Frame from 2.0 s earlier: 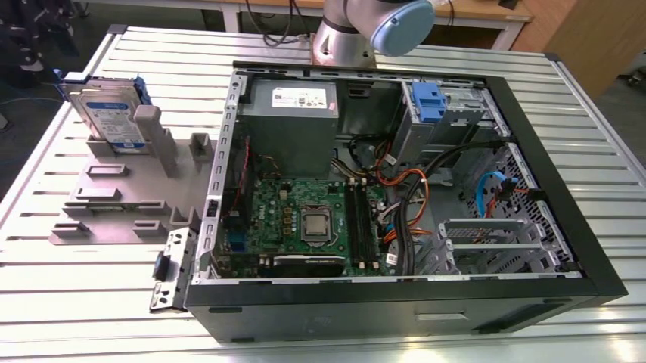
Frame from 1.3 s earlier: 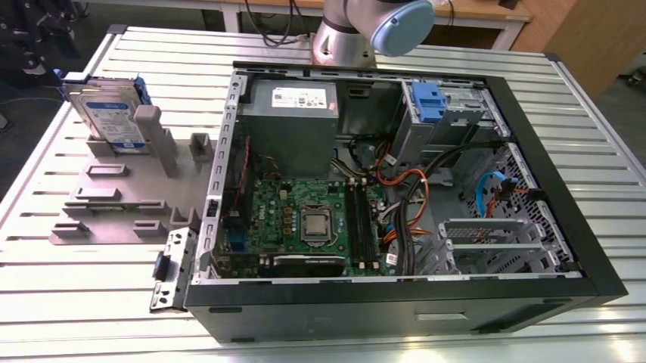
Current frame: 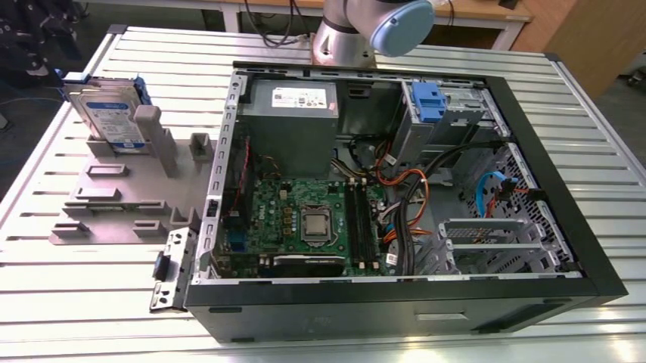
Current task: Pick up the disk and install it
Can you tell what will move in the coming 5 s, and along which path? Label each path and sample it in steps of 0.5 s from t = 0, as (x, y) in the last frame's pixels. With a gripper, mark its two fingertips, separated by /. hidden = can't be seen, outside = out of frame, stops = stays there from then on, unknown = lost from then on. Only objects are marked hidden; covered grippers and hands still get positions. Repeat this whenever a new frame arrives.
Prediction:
gripper: (79, 61)/(60, 86) (82, 63)/(63, 87) (83, 66)/(66, 89) (84, 71)/(69, 92) (86, 71)/(71, 93) (87, 73)/(73, 94) (89, 76)/(74, 97) (90, 78)/(76, 100) stops

